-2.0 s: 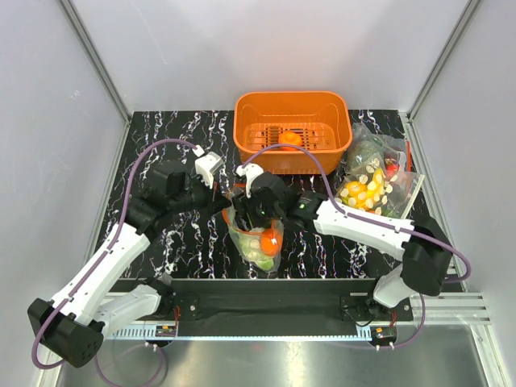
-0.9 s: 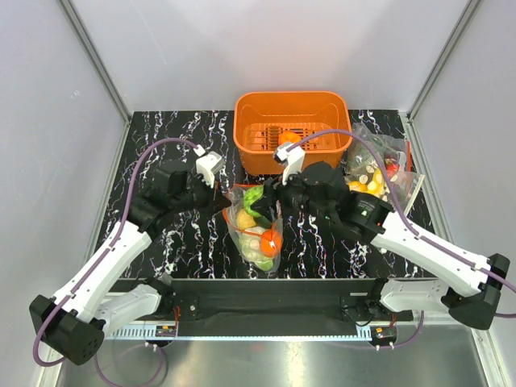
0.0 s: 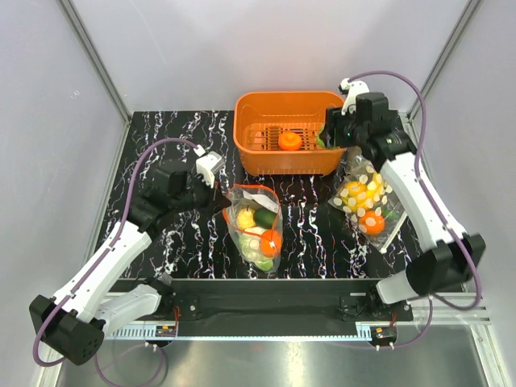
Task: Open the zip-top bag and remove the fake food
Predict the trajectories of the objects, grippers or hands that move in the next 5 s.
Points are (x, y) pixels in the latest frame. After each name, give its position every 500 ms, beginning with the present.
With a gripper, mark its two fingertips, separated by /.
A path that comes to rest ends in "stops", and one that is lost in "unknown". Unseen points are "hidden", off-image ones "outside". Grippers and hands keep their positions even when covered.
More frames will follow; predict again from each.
light green fake vegetable: (328, 137) (335, 127) (322, 151) hidden hidden hidden hidden hidden hidden hidden hidden
fake orange: (271, 241) (271, 241) (271, 241) (271, 241) (271, 241) (271, 242) (272, 248) (274, 251) (272, 249) (270, 245) (249, 238)
fake cauliflower: (256, 248) (256, 248) (256, 248) (256, 248) (256, 248) (256, 248) (256, 249) (255, 249) (250, 246) (245, 240) (246, 239)
robot's right gripper: (323, 136)/(342, 132) (329, 124)/(346, 122) (325, 127)/(349, 123) (295, 139)/(320, 131) (253, 194)/(269, 182) (241, 222)/(255, 213) (255, 243)/(272, 235) (257, 250)/(281, 241) (258, 250)/(284, 242) (262, 244)/(279, 237) (247, 233)/(264, 226)

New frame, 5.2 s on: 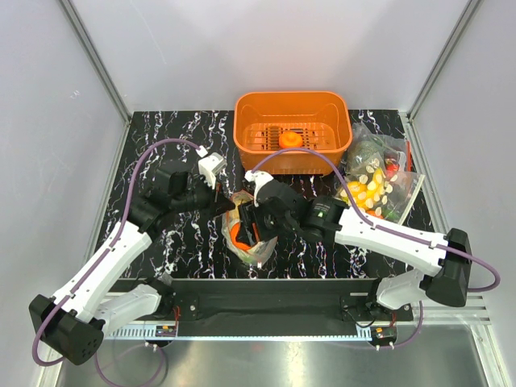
fake orange: (242, 235) (264, 205) (290, 168) (309, 141) (315, 136) (326, 146) (311, 144) stops
yellow fake lemon: (239, 210) (240, 210) (240, 210) (240, 210) (240, 210) (240, 210) (240, 210) (240, 211) (237, 214) (232, 216) (227, 216)
robot's left gripper: (235, 205)/(235, 205) (235, 205)/(235, 205) (234, 205)/(234, 205) (235, 205)/(235, 205) (235, 205)/(235, 205) (235, 205)/(235, 205) (234, 204)/(234, 204) (234, 204)/(234, 204) (234, 204)/(234, 204) (233, 204)/(233, 204) (224, 203)/(224, 203)
robot's right gripper: (239, 237)/(255, 229) (245, 222)/(261, 211) (289, 166)/(307, 161) (305, 141)/(321, 141) (306, 133)/(323, 133) (306, 135)/(330, 135) (268, 162)/(280, 156) (246, 226)/(252, 219) (242, 227)/(254, 217) (238, 216)/(256, 202) (234, 211)/(253, 196)

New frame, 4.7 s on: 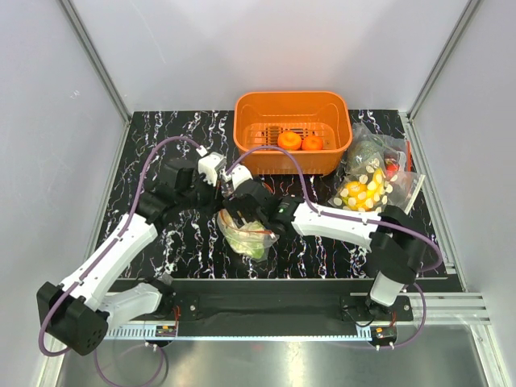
dark green fake avocado: hidden hidden hidden (245, 202) (250, 198) (258, 192) (288, 160) (316, 122) (320, 117) (325, 131) (313, 130)
robot's right gripper: (235, 213)/(254, 198) (235, 210)/(254, 195) (240, 207)/(256, 197) (241, 205)/(258, 194) (244, 209)/(260, 198) (253, 206)/(270, 193) (302, 164)/(324, 154) (321, 121)/(342, 115) (313, 119)/(330, 116) (312, 121)/(336, 116) (292, 137)/(312, 128)

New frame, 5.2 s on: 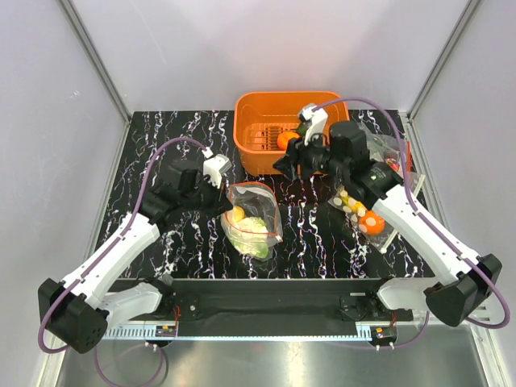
clear zip-top bag with orange zipper: (253, 219) (253, 219) (252, 220) (252, 221) (252, 221) (250, 219) (254, 222) (260, 220) (260, 212) stops
fake cauliflower: (250, 235) (250, 235) (249, 235) (249, 236) (250, 235) (248, 230) (252, 230) (258, 214) (254, 205) (253, 206) (252, 219)
robot's right gripper: (274, 165)/(285, 158) (250, 201)/(258, 196) (244, 209)/(255, 204) (241, 229)/(260, 222) (243, 229)/(265, 223) (247, 224)/(249, 223) (256, 224)/(256, 224) (265, 209)/(265, 209) (255, 191)/(255, 191) (258, 195)/(258, 195) (256, 218)/(256, 218)

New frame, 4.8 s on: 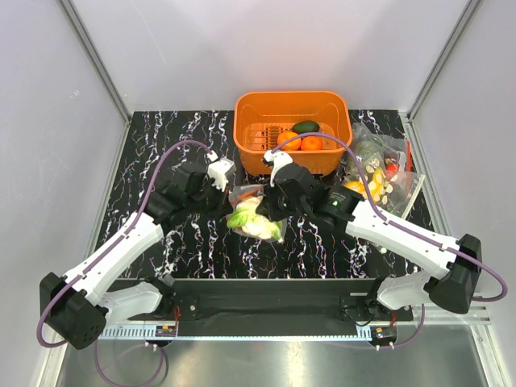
fake cauliflower: (254, 219) (248, 220) (288, 153) (316, 113) (312, 130) (282, 118) (288, 119) stops
robot's right gripper: (260, 209)/(260, 209) (251, 211)/(251, 211) (296, 143)/(296, 143) (323, 105)/(323, 105) (311, 113)/(330, 113) (314, 114)/(336, 113) (281, 134)/(299, 126) (243, 200)/(250, 195) (244, 213)/(252, 209) (245, 214)/(256, 207) (244, 219)/(261, 209)

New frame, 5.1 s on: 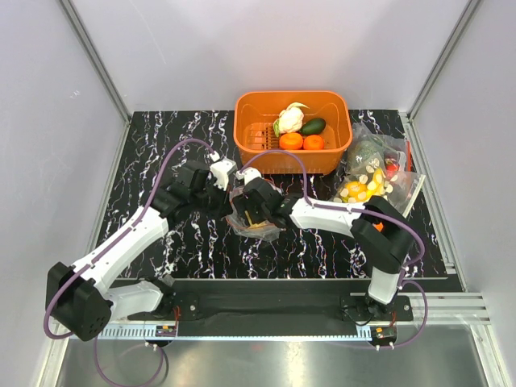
clear zip-top bag with orange zipper: (256, 212) (257, 212) (264, 213) (264, 212) (256, 199) (258, 199) (259, 196) (257, 197) (257, 196) (261, 197) (264, 220)
yellow fake lemon: (254, 218) (254, 216) (257, 209) (252, 206) (243, 202) (243, 199) (242, 201) (239, 205) (237, 209) (232, 218) (235, 221)
robot's right gripper: (242, 219)/(260, 209) (246, 218)/(259, 212) (252, 205)/(266, 199) (247, 204)/(261, 199) (235, 197)/(250, 191) (237, 196)/(252, 189) (236, 200)/(250, 193) (234, 208)/(246, 197) (228, 213)/(239, 201) (227, 218)/(236, 206) (231, 222)/(239, 209)

